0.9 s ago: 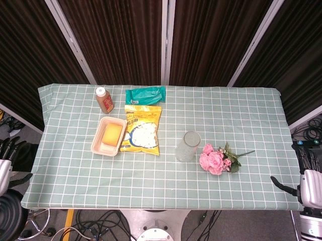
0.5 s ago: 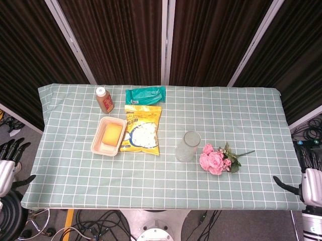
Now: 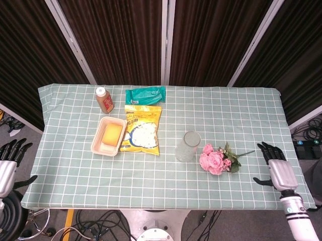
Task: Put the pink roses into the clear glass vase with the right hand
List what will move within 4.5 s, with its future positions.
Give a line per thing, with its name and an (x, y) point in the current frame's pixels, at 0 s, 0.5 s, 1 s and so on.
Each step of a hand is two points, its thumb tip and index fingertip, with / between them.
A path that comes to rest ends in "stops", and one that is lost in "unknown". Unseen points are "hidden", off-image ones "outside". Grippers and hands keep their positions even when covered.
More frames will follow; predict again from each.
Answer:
pink rose bouquet: (221, 159) (221, 159) (221, 160) (232, 156) (239, 136) (229, 118) (217, 116) (212, 119) (206, 123) (190, 125)
left robot hand: (37, 176)/(32, 144) (35, 177)/(30, 144) (34, 177)/(28, 144) (33, 178)/(28, 145) (34, 178)/(29, 146) (34, 178)/(29, 146) (32, 178)/(26, 146) (31, 177)/(25, 145) stops
right robot hand: (254, 178)/(258, 144) (230, 173)/(226, 141) (221, 169)/(215, 146) (233, 162)/(228, 145) (244, 146)/(244, 121) (234, 133)/(236, 107) (217, 135)/(221, 112) (210, 138)/(215, 116) (203, 141)/(208, 119) (190, 142)/(199, 107)

